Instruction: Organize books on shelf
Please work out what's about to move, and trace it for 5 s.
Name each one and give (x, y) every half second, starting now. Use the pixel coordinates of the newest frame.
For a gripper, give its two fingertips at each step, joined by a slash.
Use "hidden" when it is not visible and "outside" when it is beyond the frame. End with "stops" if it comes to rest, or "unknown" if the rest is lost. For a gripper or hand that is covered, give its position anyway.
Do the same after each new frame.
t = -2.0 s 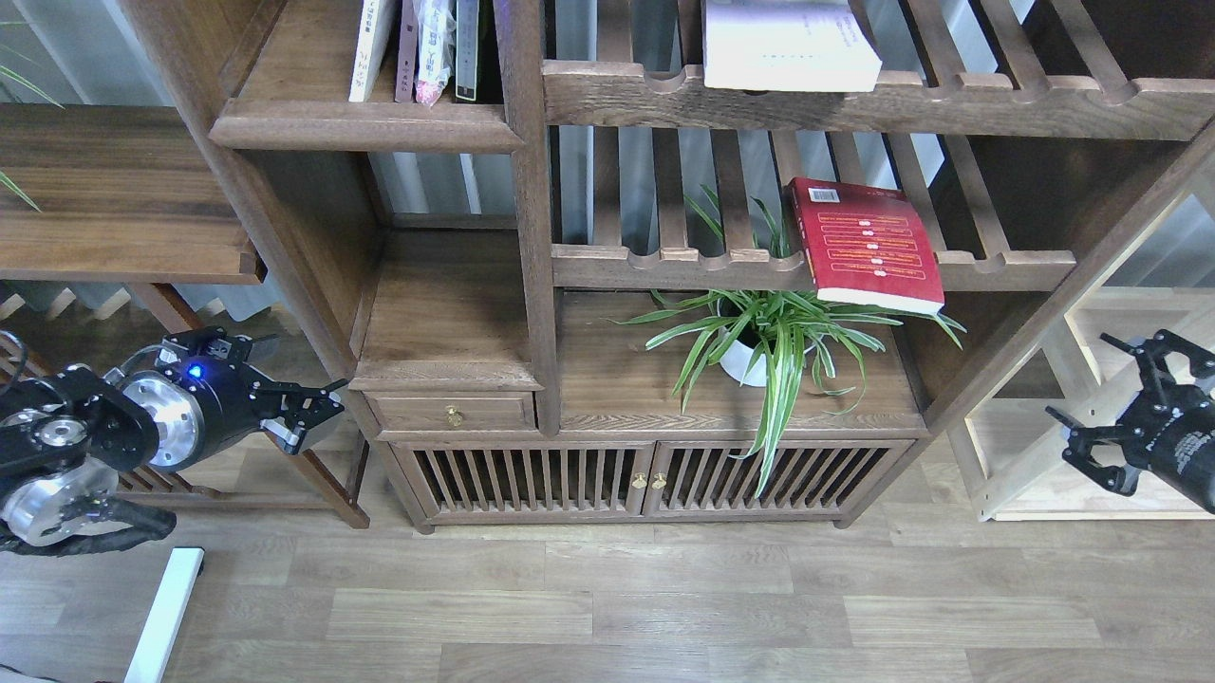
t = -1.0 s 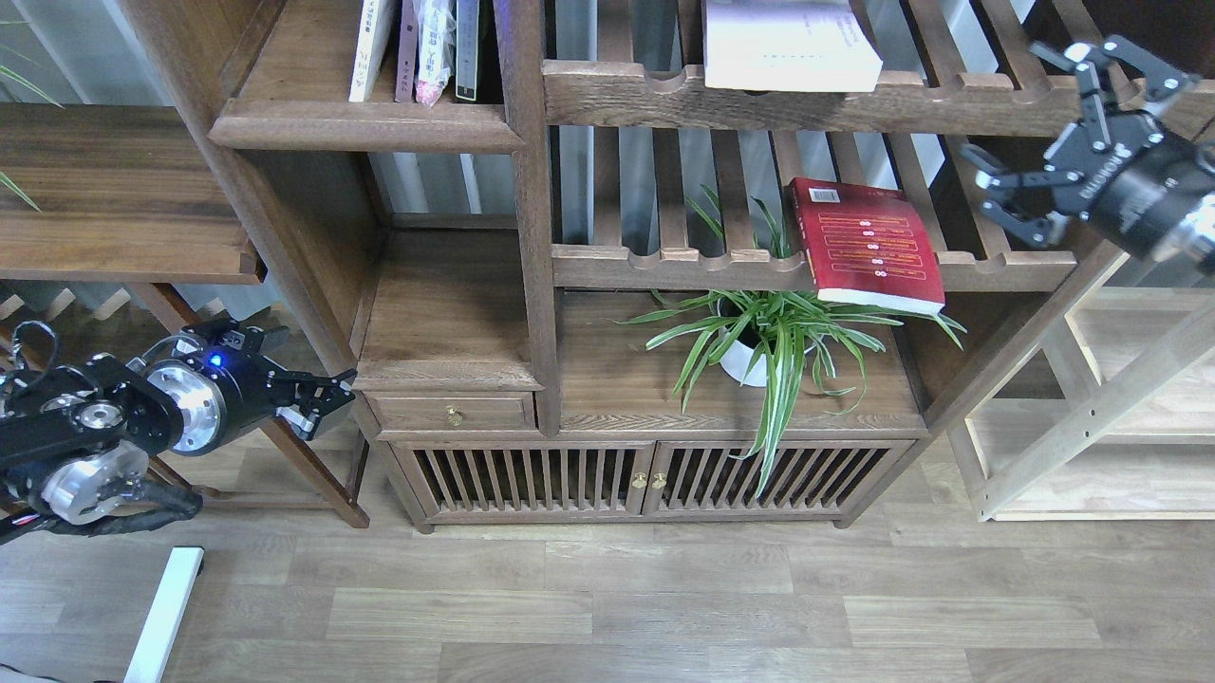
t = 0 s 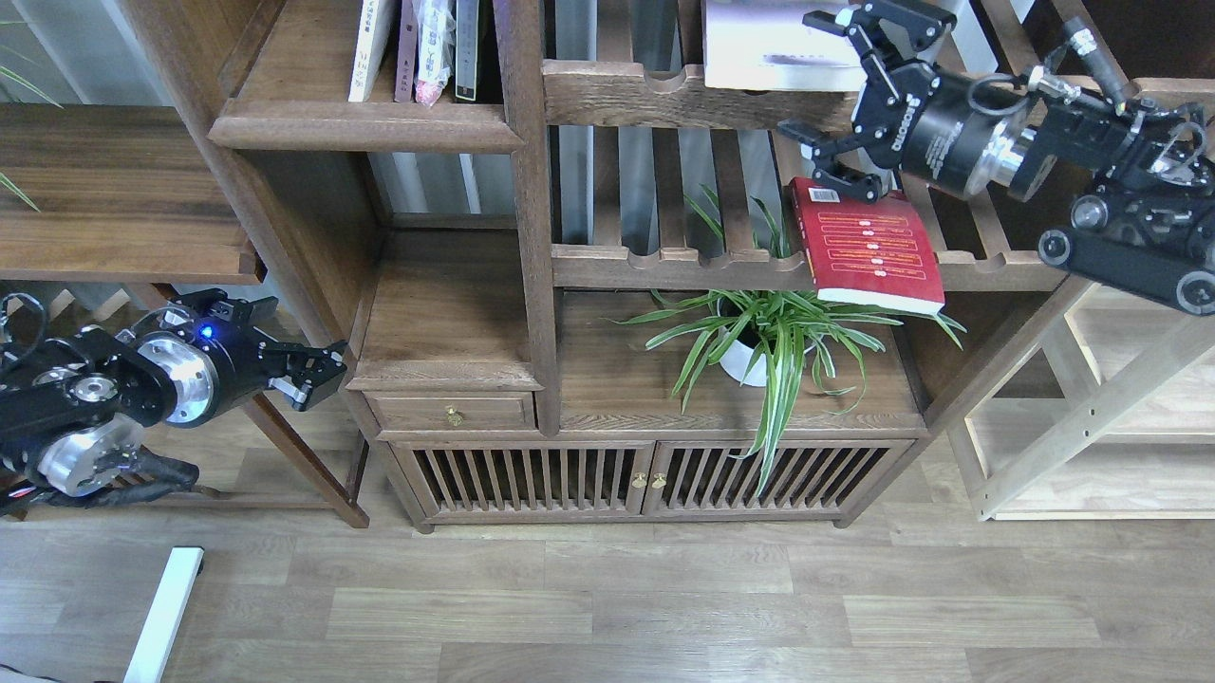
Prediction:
pale lavender book: (786, 38) (786, 38) (786, 37) (798, 26) (913, 8) (1092, 2) (1184, 5) (1208, 50) (1208, 165) (1204, 334) (1204, 429)
robot's left gripper: (318, 300)/(288, 360) (312, 293)/(282, 354) (310, 290)/(281, 351) (309, 290)/(280, 351) (311, 291)/(282, 352) (312, 290)/(282, 351) (310, 290)/(280, 351) (326, 291)/(296, 351) (329, 293)/(300, 352) (337, 291)/(308, 351) (373, 297)/(343, 356)
robot's right gripper: (772, 48)/(831, 19) (763, 39)/(823, 10) (777, 19)/(805, 8) (799, 12)/(799, 12) outside outside outside outside outside outside outside

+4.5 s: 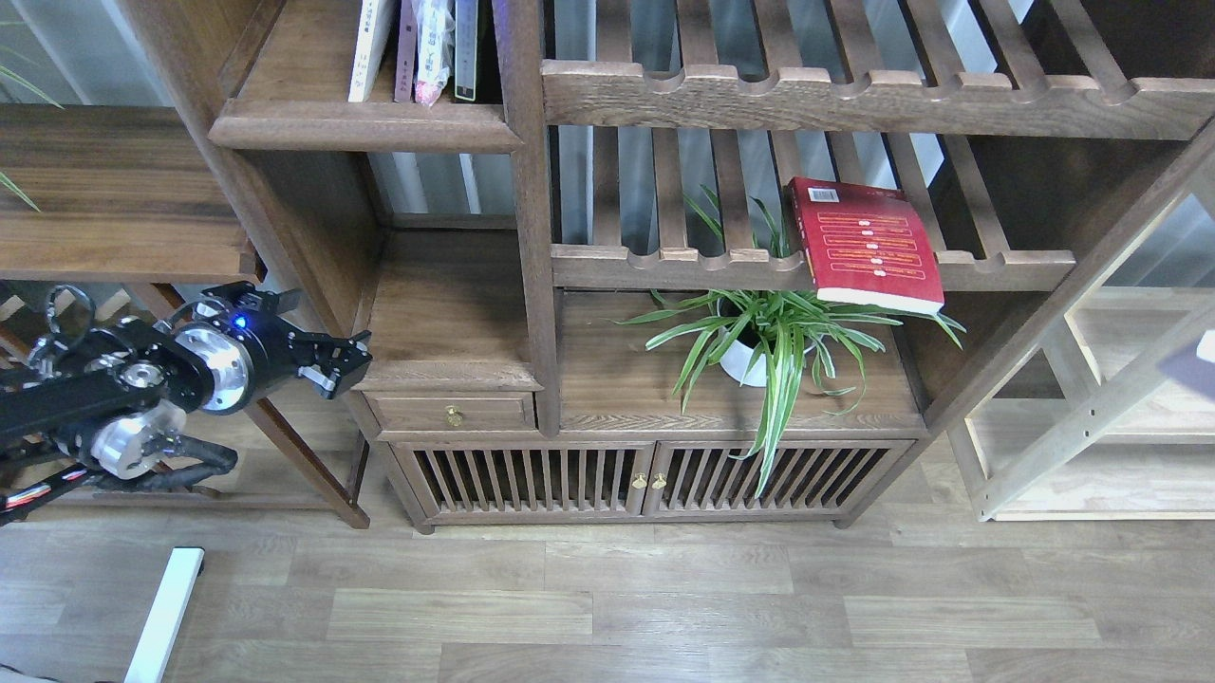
pale lavender book: (1204, 364) (1204, 436) (1073, 429) (949, 453) (825, 477) (718, 493) (658, 488) (611, 479) (605, 478) (602, 476) (613, 467)
robot's left gripper: (339, 291)/(310, 351) (379, 297)/(349, 356) (412, 308)/(381, 366) (497, 354)/(457, 413) (570, 459)/(513, 493) (602, 488)/(539, 505) (602, 484)/(539, 498) (606, 493)/(546, 499) (597, 474)/(560, 474) (574, 473)/(574, 473) (588, 467)/(588, 467)
robot's right gripper: outside outside (1067, 398)/(1069, 398) (897, 425)/(899, 425) (811, 448)/(812, 448) (729, 461)/(730, 461) (643, 466)/(644, 465) (600, 440)/(602, 440) (590, 442)/(592, 441) (593, 440)/(594, 440) (594, 432)/(617, 433)

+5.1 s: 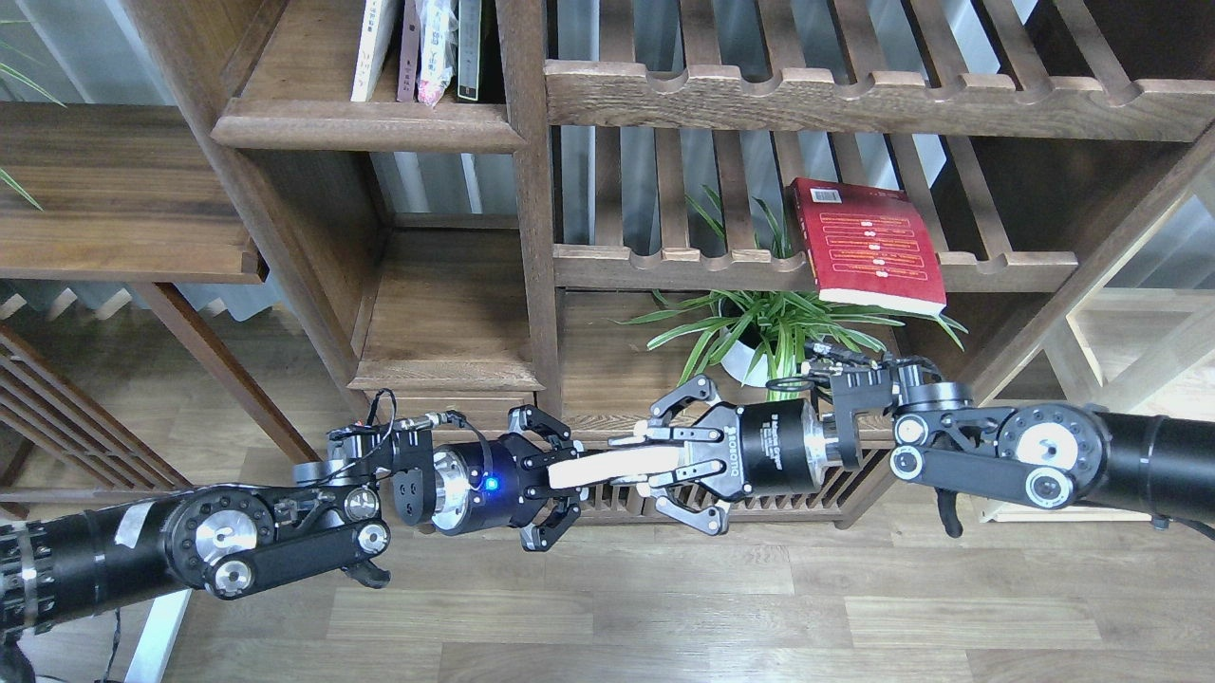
pale lavender book: (615, 465) (621, 441) (557, 347) (443, 212) (313, 90) (230, 54) (147, 17) (199, 7) (253, 8) (285, 14) (311, 19)
robot's left gripper: (595, 461)/(595, 461) (592, 457)/(592, 457) (574, 393)/(574, 393) (477, 257)/(477, 257) (321, 123)/(321, 123) (174, 37)/(174, 37) outside outside outside outside outside
robot's right gripper: (598, 424)/(627, 428) (701, 405)/(733, 424) (928, 356)/(957, 394) (1087, 351)/(1119, 398) (1107, 359)/(1142, 406) (1083, 366)/(1119, 410) (1081, 367)/(1117, 411) (1078, 370)/(1115, 414) (1080, 377)/(1117, 421) (1086, 383)/(1124, 427) (1089, 391)/(1128, 435)

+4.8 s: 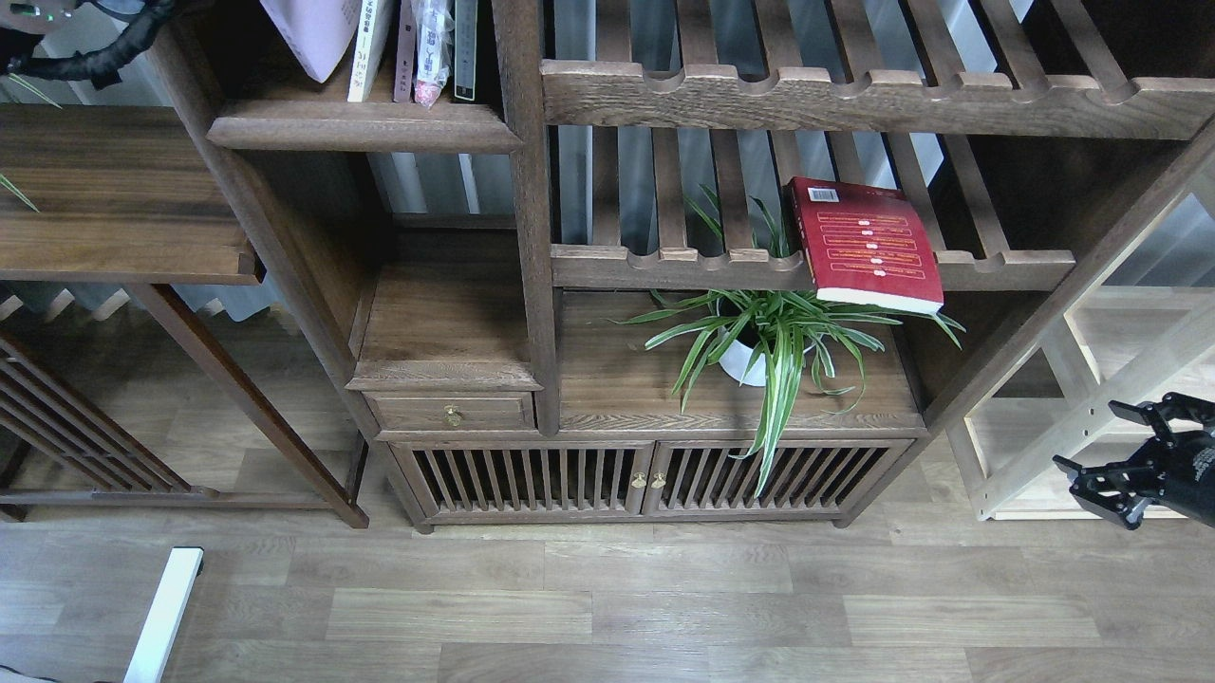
pale lavender book: (309, 17) (313, 23) (315, 28) (315, 31) (318, 32) (316, 32) (321, 32) (325, 33) (330, 35) (354, 38) (353, 40)
robot's left gripper: outside outside outside (288, 9)/(289, 10) (301, 7)/(302, 10) outside/(301, 65) outside/(301, 57) (303, 21)/(303, 22) (302, 15)/(302, 15) (352, 30)/(352, 30) (360, 13)/(342, 87)

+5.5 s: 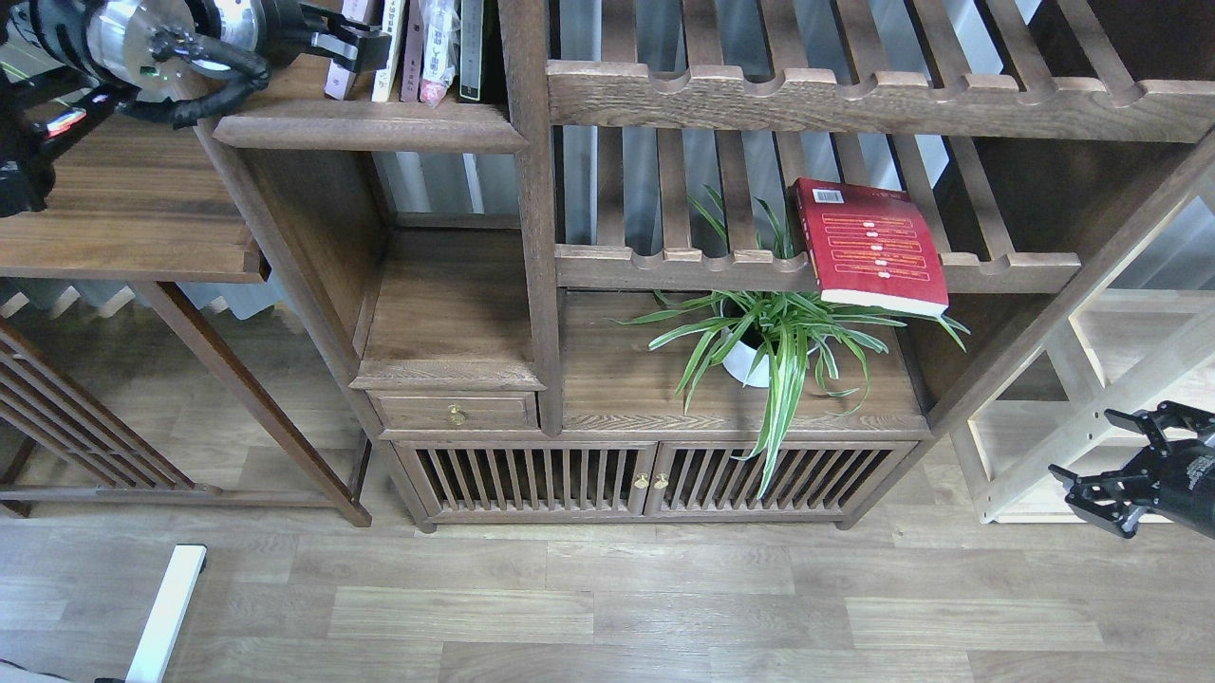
robot's left gripper: outside/(328, 75) (354, 16)/(332, 96) (298, 63)/(272, 143) (265, 246)/(229, 311) (219, 305)/(183, 363) (190, 307)/(154, 365) (188, 303)/(150, 360) (177, 295)/(139, 353) stops
robot's right gripper: (1084, 396)/(1124, 441) (1079, 396)/(1118, 440) (1071, 396)/(1110, 440) (1077, 396)/(1117, 440) (1084, 365)/(1133, 396) (942, 388)/(990, 402) (882, 324)/(929, 332) (889, 273)/(939, 277) (860, 250)/(911, 252) (883, 248)/(885, 248) (891, 266)/(891, 266)

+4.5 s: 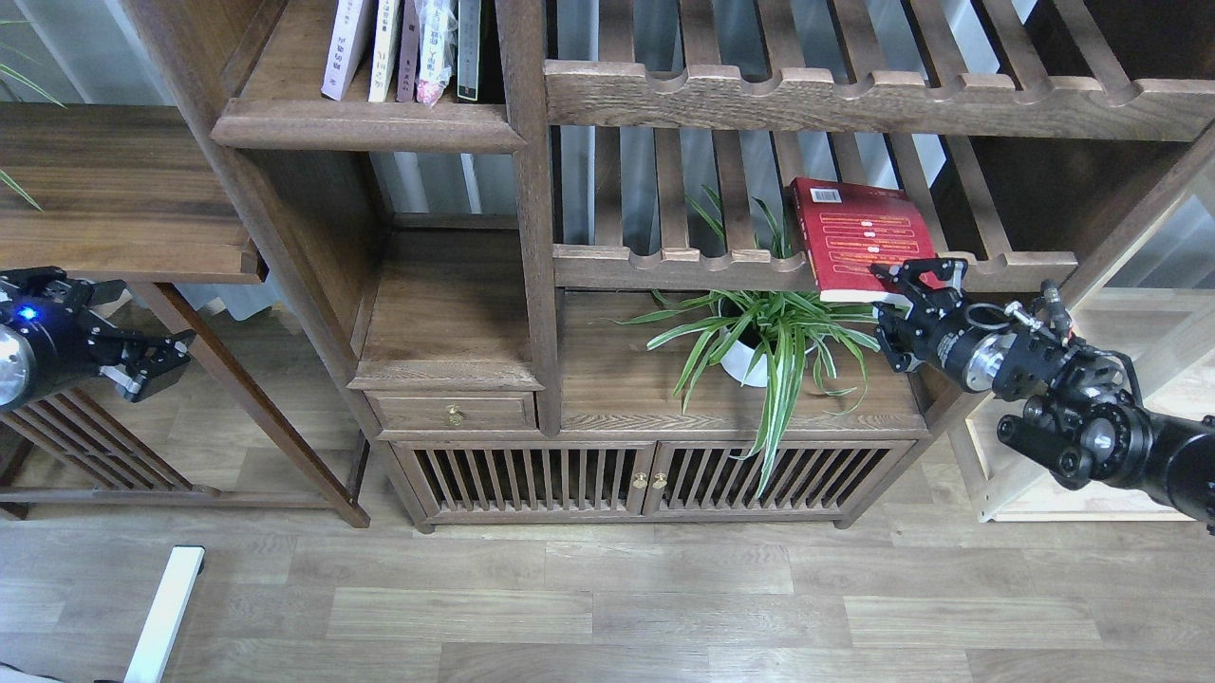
red book: (868, 241) (881, 254) (957, 273) (1033, 292) (1111, 318) (1036, 442) (884, 485) (761, 555) (718, 560) (695, 540) (673, 516)
robot's left gripper: (167, 288)/(130, 346) (169, 288)/(132, 346) (174, 281)/(138, 339) (179, 277)/(143, 334) (198, 272)/(163, 328) (318, 289)/(283, 342) (515, 373)/(472, 413) (613, 452)/(563, 480) (661, 514)/(606, 536) (658, 516)/(601, 531) (607, 493)/(552, 509)
robot's right gripper: (883, 252)/(884, 252) (900, 266)/(900, 266) (1018, 250)/(1018, 250) (1087, 266)/(1087, 266) (1213, 328)/(1213, 328) (1129, 453)/(1129, 453) (974, 462)/(974, 462) (817, 531)/(818, 530) (773, 541)/(775, 541) (752, 502)/(754, 502) (735, 488)/(737, 487)

